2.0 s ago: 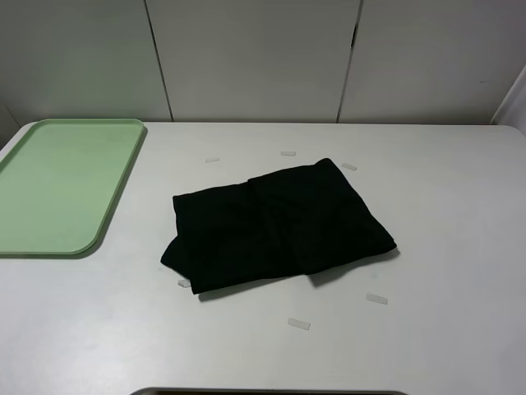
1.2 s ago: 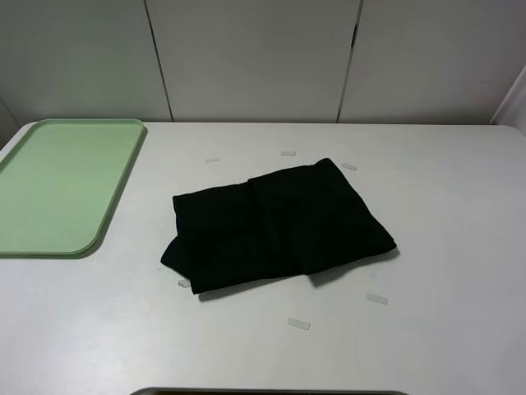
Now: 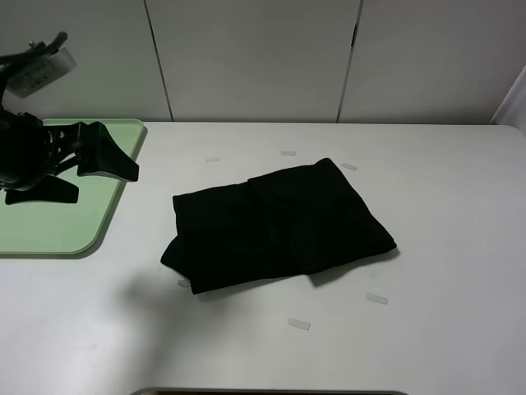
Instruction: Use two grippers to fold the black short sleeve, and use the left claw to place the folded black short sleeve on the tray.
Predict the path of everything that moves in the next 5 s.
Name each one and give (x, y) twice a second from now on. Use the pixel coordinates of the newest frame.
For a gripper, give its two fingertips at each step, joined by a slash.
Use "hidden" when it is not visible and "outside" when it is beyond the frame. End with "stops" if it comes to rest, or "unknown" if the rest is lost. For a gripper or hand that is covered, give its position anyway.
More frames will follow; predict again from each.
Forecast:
black short-sleeve shirt: (276, 226) (276, 226) (276, 226) (276, 226) (276, 226) (275, 227) (268, 228) (256, 230) (245, 231) (252, 221) (261, 217)
left gripper: (137, 174)/(78, 195) (152, 195)/(98, 218) (175, 204)/(124, 227) (197, 213)/(150, 235) (211, 216)/(174, 234) (214, 218)/(200, 227) (212, 213)/(207, 218) (207, 203)/(202, 208) (202, 193)/(197, 198) (226, 171)/(222, 175) (245, 172)/(242, 176)

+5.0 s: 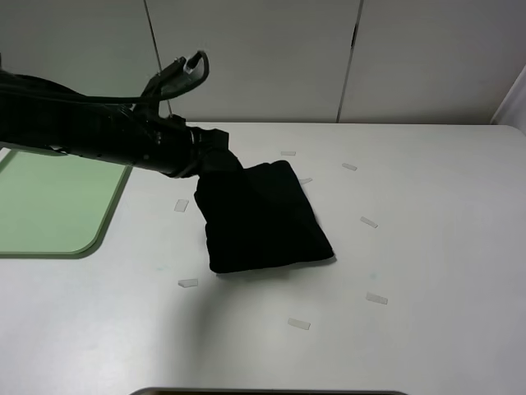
black short-sleeve shirt: (261, 217) (263, 217) (262, 217) (266, 214) (270, 212) stops
left gripper: (245, 172)/(242, 176) (250, 164)/(244, 171) (258, 156)/(232, 180) (317, 162)/(287, 183) (346, 180)/(316, 197) (341, 128)/(302, 152) (288, 110)/(262, 118) (262, 141)/(249, 152) (264, 160)/(247, 176) (266, 162)/(249, 178) (262, 160)/(246, 176)

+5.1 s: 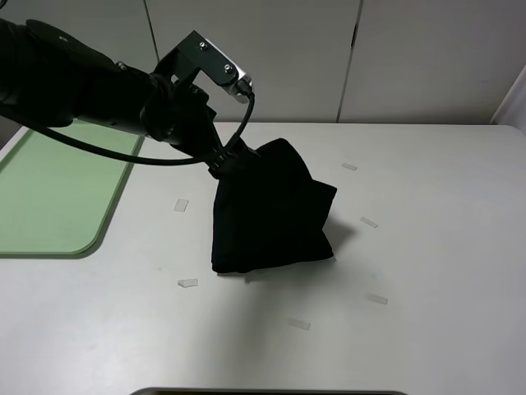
left gripper: (261, 159)/(245, 175) (251, 174)/(242, 191) (277, 172)/(269, 189) (297, 180)/(289, 195) (308, 155)/(298, 171) (299, 115)/(260, 130) (245, 142)/(199, 164) (231, 166)/(190, 193) (227, 183)/(191, 213) (233, 185)/(206, 208) (241, 184)/(224, 199)

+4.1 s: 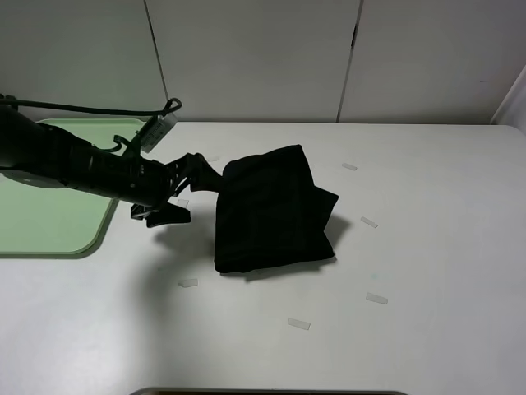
black short-sleeve shirt: (272, 211) (269, 209) (266, 206) (262, 203) (186, 192) (114, 183) (72, 179) (52, 178) stops
left gripper: (227, 186)/(191, 216) (234, 185)/(209, 207) (242, 184)/(227, 197) (250, 183)/(245, 188) (176, 167)/(172, 172) (113, 162)/(109, 166) (71, 165)/(67, 169) (55, 168)/(49, 175) (46, 155)/(36, 165) (44, 142)/(33, 152) (51, 136)/(41, 146)

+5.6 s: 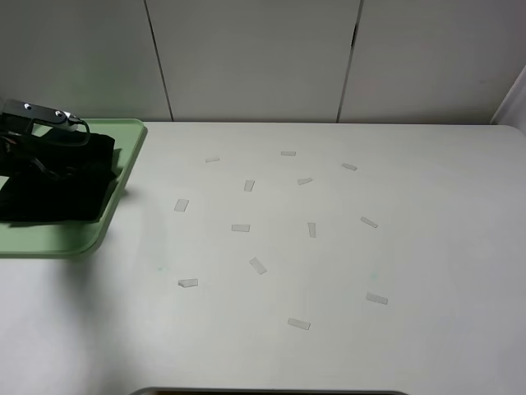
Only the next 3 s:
left gripper: (74, 173)/(64, 181) (49, 125)/(35, 136) outside outside outside outside outside

